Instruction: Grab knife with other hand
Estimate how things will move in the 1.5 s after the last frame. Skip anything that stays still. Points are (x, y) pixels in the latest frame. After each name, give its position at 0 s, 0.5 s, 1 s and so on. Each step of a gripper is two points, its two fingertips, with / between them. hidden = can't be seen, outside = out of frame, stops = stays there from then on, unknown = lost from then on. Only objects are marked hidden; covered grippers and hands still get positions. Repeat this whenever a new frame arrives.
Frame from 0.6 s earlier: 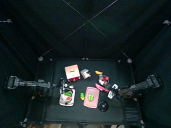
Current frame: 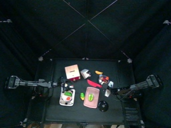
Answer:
red toy knife: (95, 84) (92, 84) stops
robot's left gripper: (73, 83)/(73, 89) (78, 80)/(79, 85) (82, 81)/(83, 86) (84, 82)/(84, 86)
robot's right gripper: (101, 89)/(102, 86) (98, 88)/(99, 85) stops

